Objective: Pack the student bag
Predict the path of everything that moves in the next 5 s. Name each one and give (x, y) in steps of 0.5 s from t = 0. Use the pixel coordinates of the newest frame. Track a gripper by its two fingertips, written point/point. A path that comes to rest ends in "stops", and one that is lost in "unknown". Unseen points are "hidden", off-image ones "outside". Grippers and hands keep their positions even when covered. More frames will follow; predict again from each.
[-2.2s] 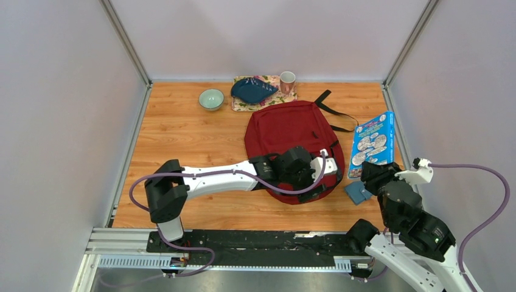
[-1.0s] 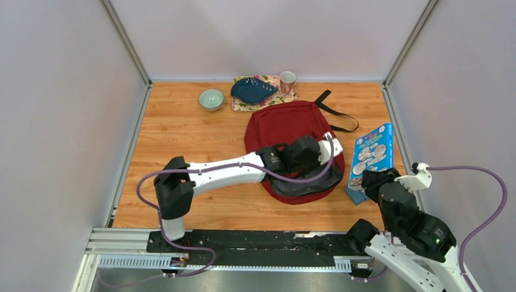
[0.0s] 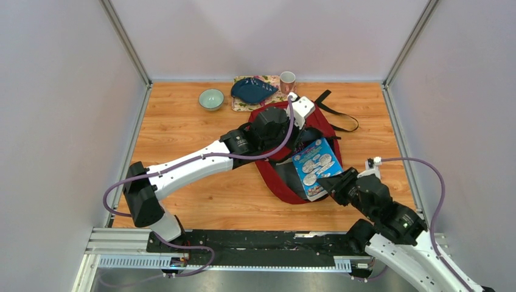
blue illustrated book: (318, 169) (304, 170) (300, 162) (300, 159) hidden hidden hidden (297, 144) hidden hidden hidden
robot's left gripper: (306, 132)/(306, 132) (305, 130)/(305, 130) (307, 131)/(307, 131) (309, 135)/(309, 135) (308, 139)/(308, 139) (305, 141)/(305, 141) (305, 142)/(305, 142) (305, 143)/(305, 143) (304, 146)/(304, 146) (308, 161)/(311, 164) (292, 171)/(303, 185)
robot's right gripper: (318, 181)/(321, 184) (304, 184)/(306, 187) (300, 166)/(300, 169) (299, 162)/(299, 166) (291, 144)/(292, 148) (288, 153)/(293, 166) (301, 158)/(304, 163) (303, 162)/(304, 163) (299, 152)/(302, 155) (338, 164)/(348, 174) (343, 164)/(359, 176)

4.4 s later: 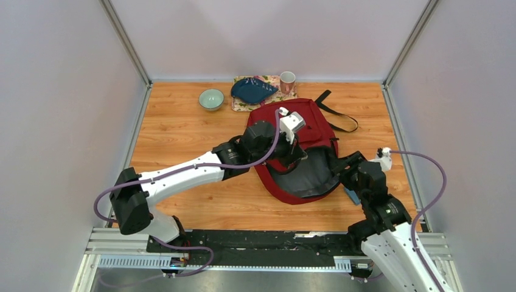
red backpack: (293, 150) (293, 150) (293, 151) (293, 151) (293, 151) (293, 151) (293, 151) (291, 152) (282, 156) (266, 161) (266, 161)
robot's left gripper: (306, 154)/(306, 154) (296, 182)/(305, 196) (249, 163)/(264, 170) (240, 155)/(253, 154) (244, 152)/(254, 148) (247, 148)/(256, 142) (241, 149)/(252, 144) (255, 142)/(256, 142) (243, 158)/(243, 158) (225, 178)/(231, 174) (234, 180)/(240, 175)
robot's right gripper: (331, 160)/(339, 169) (348, 163)/(362, 176) (325, 164)/(339, 174) (337, 158)/(351, 170) (337, 156)/(350, 168) (338, 157)/(350, 169) (335, 157)/(348, 169) (330, 156)/(340, 168) (310, 151)/(319, 158) (304, 140)/(316, 147) (299, 158)/(313, 162)

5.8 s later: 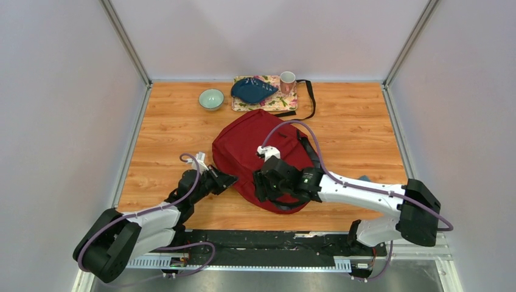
red backpack: (266, 161) (266, 161) (266, 161) (266, 161) (264, 160) (262, 160) (260, 159) (257, 158) (257, 158) (257, 159) (254, 162)
robot's left gripper: (237, 177)/(237, 177) (237, 177)/(237, 177) (238, 177)/(238, 177) (237, 176)/(237, 176) (231, 174)/(231, 174) (217, 181)/(226, 174) (228, 181)/(239, 180) (256, 188)/(267, 198) (266, 195)/(273, 208) (267, 200)/(267, 200) (253, 198)/(253, 198)
robot's right gripper: (256, 194)/(268, 189) (252, 188)/(260, 184) (257, 185)/(258, 184) (269, 186)/(269, 186) (284, 193)/(284, 193) (284, 191)/(284, 191) (276, 193)/(276, 193) (283, 193)/(283, 193) (283, 192)/(283, 192) (288, 190)/(288, 190) (291, 187)/(291, 187)

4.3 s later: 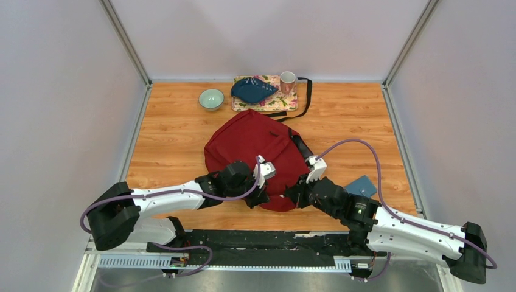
red backpack: (258, 158) (255, 161) (251, 162) (248, 163) (248, 165) (248, 165) (248, 165) stops
robot's left gripper: (269, 200)/(269, 200) (259, 200)/(259, 200) (240, 197)/(240, 197) (220, 188)/(232, 193) (247, 171)/(260, 184) (275, 198)/(281, 215) (274, 210)/(274, 210) (268, 218)/(268, 218) (249, 210)/(258, 221) (267, 185)/(280, 200) (281, 193)/(286, 199)
robot's right gripper: (285, 191)/(285, 191) (292, 187)/(292, 187) (293, 187)/(293, 187) (292, 192)/(292, 192) (288, 192)/(288, 192) (288, 191)/(288, 191) (288, 192)/(288, 192) (291, 180)/(291, 180) (291, 174)/(291, 174) stops

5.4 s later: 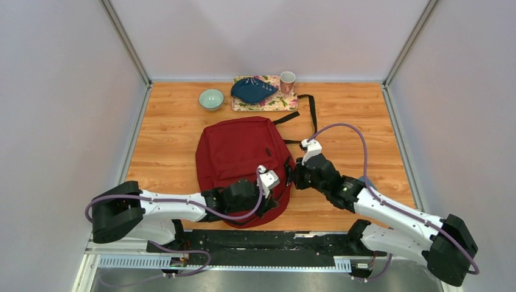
robot's left gripper: (278, 204)/(278, 204) (276, 210)/(276, 210) (271, 208)/(271, 209) (276, 180)/(289, 194) (291, 186)/(299, 194) (278, 200)/(278, 200) (268, 206)/(268, 206) (257, 180)/(271, 191) (249, 155)/(264, 160) (258, 155)/(273, 159) (262, 160)/(271, 162)
robot's right gripper: (291, 175)/(291, 175) (287, 168)/(287, 168) (284, 165)/(284, 165) (291, 164)/(291, 164) (292, 164)/(292, 164) (290, 168)/(290, 168) (284, 167)/(284, 167) (288, 162)/(300, 161) (290, 163)/(302, 166) (287, 169)/(297, 173) (287, 167)/(297, 172)

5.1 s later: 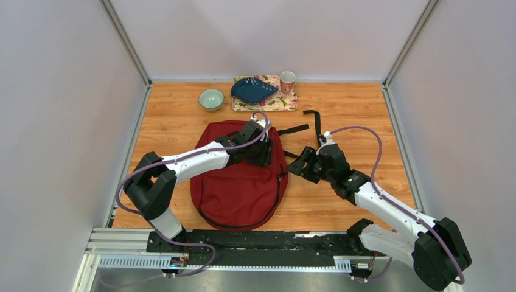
robot's left gripper: (262, 161)/(271, 162) (267, 163)/(268, 163) (269, 163)/(269, 163) (268, 160)/(268, 160) (266, 159)/(266, 159) (265, 159)/(265, 159) (237, 157)/(237, 157) (200, 159)/(206, 158) (189, 163)/(206, 161) (177, 163)/(195, 159) (184, 160)/(202, 157)
robot's right gripper: (287, 167)/(297, 172) (287, 167)/(297, 172) (288, 168)/(297, 173) (282, 168)/(290, 171) (267, 172)/(274, 174) (267, 172)/(267, 173) (271, 172)/(271, 172) (272, 172)/(272, 172) (275, 170)/(284, 172) (305, 159)/(320, 163) (349, 160)/(370, 174)

